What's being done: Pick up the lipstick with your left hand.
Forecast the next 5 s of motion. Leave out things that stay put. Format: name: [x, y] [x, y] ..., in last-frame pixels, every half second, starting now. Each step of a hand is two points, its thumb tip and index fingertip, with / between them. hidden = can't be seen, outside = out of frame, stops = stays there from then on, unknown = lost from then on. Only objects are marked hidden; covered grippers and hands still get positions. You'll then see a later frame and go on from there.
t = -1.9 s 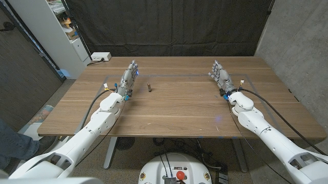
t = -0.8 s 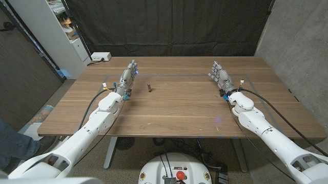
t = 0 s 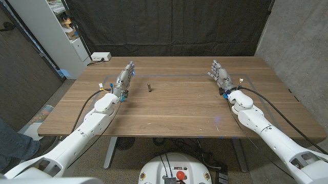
left robot hand: [131, 62]/[133, 64] [131, 62]/[132, 65] [130, 63]/[131, 65] [130, 66]/[128, 66] [131, 66]/[127, 65] [131, 68]/[126, 65] [132, 69]/[126, 65] [134, 70]/[127, 66] [135, 72]/[128, 67] [137, 74]/[129, 68] [137, 76]/[129, 69]

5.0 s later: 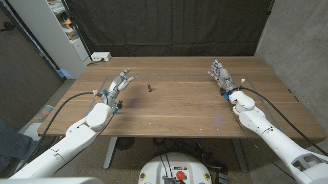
left robot hand: [137, 76]/[129, 69] [138, 76]/[130, 70] [140, 78]/[131, 71] [142, 79]/[133, 72] [143, 80]/[135, 73] [144, 82]/[135, 74] [146, 83]/[137, 75] [147, 84]/[138, 76] [148, 86]/[140, 77] [149, 87]/[141, 77] [150, 88]/[142, 79]

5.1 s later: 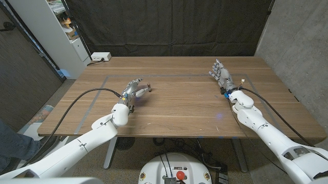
left robot hand: [150, 88]/[142, 79] [151, 88]/[143, 80] [151, 88]/[145, 80] [151, 88]/[146, 81] stops

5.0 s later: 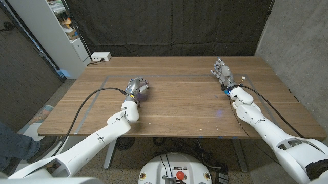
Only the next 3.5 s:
small dark lipstick tube: [148, 85] [147, 84] [146, 82] [146, 80] [146, 78] [146, 75] [145, 73] [145, 69]
left robot hand: [147, 86]/[147, 83] [146, 85]/[147, 82] [146, 83]/[146, 80] [145, 81]/[146, 78] [145, 79]/[145, 76] [144, 76]/[145, 73] [144, 74]/[145, 71] [143, 70]/[145, 67]

